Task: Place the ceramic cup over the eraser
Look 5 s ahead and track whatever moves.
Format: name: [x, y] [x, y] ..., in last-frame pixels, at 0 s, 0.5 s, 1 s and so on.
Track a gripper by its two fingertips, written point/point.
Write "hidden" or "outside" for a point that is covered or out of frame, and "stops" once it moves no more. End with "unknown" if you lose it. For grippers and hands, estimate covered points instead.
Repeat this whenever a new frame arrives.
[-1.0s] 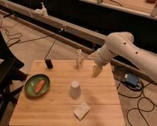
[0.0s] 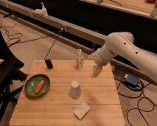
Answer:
white ceramic cup: [75, 90] [75, 90] [75, 90] [75, 90] [75, 90] [75, 90] [75, 90] [75, 90] [74, 90] [74, 87] [75, 80]
robot's right gripper: [93, 77]/[90, 59] [93, 77]/[90, 59] [93, 77]/[90, 59] [91, 77]/[88, 60] [88, 83]/[87, 67] [83, 88]/[82, 73] [79, 93]/[78, 78] [74, 95]/[73, 82] [72, 94]/[71, 86] [72, 88]/[72, 87] [73, 80]/[73, 79]

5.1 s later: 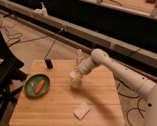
white ceramic cup: [76, 79] [71, 71] [66, 67] [66, 65] [59, 62] [53, 59] [47, 56] [44, 56] [45, 55] [46, 55] [49, 58]
robot's right gripper: [73, 78]/[73, 77] [65, 67]/[65, 66] [63, 65]/[63, 64] [62, 64]/[62, 63] [55, 60]/[55, 59] [49, 54]/[49, 53] [44, 55]/[43, 54] [40, 55]/[40, 55] [41, 54]/[41, 53] [43, 54]/[43, 53] [45, 58]/[45, 54]

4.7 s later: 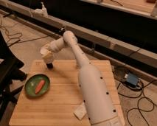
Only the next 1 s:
white ceramic cup: [47, 56] [50, 59] [51, 61]
robot's right gripper: [44, 55]/[44, 54] [46, 61]/[46, 53] [48, 64]/[48, 53]

